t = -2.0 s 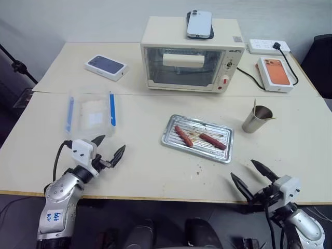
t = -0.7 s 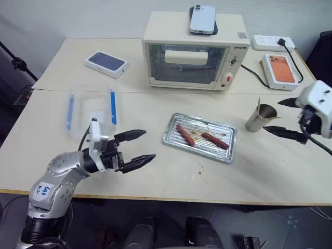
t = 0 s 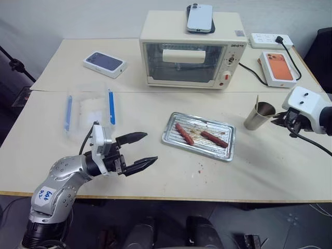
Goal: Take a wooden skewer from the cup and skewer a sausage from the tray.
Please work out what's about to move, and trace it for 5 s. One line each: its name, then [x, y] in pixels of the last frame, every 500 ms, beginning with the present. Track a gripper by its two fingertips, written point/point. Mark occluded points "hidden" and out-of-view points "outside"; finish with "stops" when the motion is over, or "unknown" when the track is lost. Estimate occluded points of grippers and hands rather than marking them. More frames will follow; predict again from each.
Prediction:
wooden skewer: [264, 119] [264, 118] [264, 116] [254, 116] [230, 119] [206, 122] [187, 131] [172, 135] [154, 132] [121, 143] [119, 144]
wooden skewer: [256, 111] [256, 111] [256, 111] [258, 111] [263, 112] [268, 113] [268, 113] [268, 113] [268, 113] [264, 111] [269, 113]
left gripper: [148, 134]/[158, 157] [147, 133]/[158, 155] [147, 131]/[158, 154] [149, 130]/[159, 153] [154, 128]/[163, 151] [159, 127]/[166, 150] [166, 130]/[171, 146] [168, 132]/[169, 140] [152, 131]/[153, 134] [122, 141]/[125, 143] [120, 142]/[122, 144]
right gripper: [270, 121]/[273, 116] [269, 119]/[271, 115] [267, 117]/[269, 114] [258, 117]/[261, 113] [240, 119]/[242, 115] [222, 121]/[223, 117] [203, 130]/[204, 125] [194, 137]/[196, 131] [213, 148]/[217, 136] [234, 158]/[246, 141] [206, 144]/[217, 126]

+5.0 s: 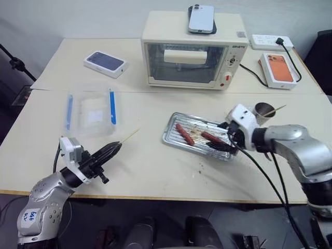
wooden skewer: [119, 144] [122, 142] [124, 141] [136, 145] [147, 149] [155, 152] [157, 152] [159, 153] [158, 152] [153, 150] [155, 153]
red sausage: [215, 140] [212, 139] [212, 139] [207, 143] [201, 146] [198, 148] [198, 147] [196, 148] [193, 148] [196, 148] [196, 147]
left gripper: [120, 142]/[122, 144] [123, 140]/[126, 142] [125, 140]/[127, 142] [136, 143]/[137, 146] [147, 146]/[148, 150] [154, 149]/[155, 154] [156, 149]/[157, 154] [158, 150]/[159, 155] [158, 149]/[159, 153] [153, 148]/[154, 151] [155, 151]/[155, 155]
right gripper: [206, 144]/[217, 126] [202, 145]/[210, 132] [205, 142]/[209, 134] [200, 146]/[203, 139] [196, 150]/[196, 143] [193, 152]/[192, 145] [193, 151]/[192, 145] [191, 152]/[190, 145] [189, 152]/[189, 145] [191, 151]/[190, 145] [191, 151]/[190, 144]

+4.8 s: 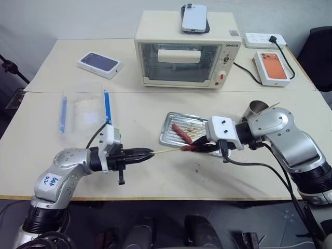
wooden skewer: [154, 153] [156, 153] [155, 152] [154, 153] [154, 153] [155, 153] [157, 153] [154, 152] [150, 151] [133, 147] [113, 134]
red sausage: [196, 147] [197, 147] [197, 147] [197, 148] [197, 149] [196, 148] [195, 148] [188, 145] [180, 143] [159, 134] [128, 120]
left gripper: [154, 150]/[155, 155] [156, 151]/[156, 155] [155, 150]/[156, 154] [154, 151]/[155, 155] [154, 151]/[155, 155] [155, 151]/[156, 155] [156, 150]/[157, 155] [153, 150]/[154, 154] [149, 149]/[151, 153] [133, 145]/[134, 148] [103, 127]/[110, 127]
right gripper: [191, 151]/[190, 144] [191, 150]/[190, 144] [191, 151]/[191, 144] [192, 152]/[191, 146] [192, 152]/[191, 146] [191, 152]/[190, 145] [189, 151]/[189, 145] [191, 152]/[190, 142] [192, 153]/[190, 138] [202, 153]/[201, 130] [206, 150]/[213, 126]

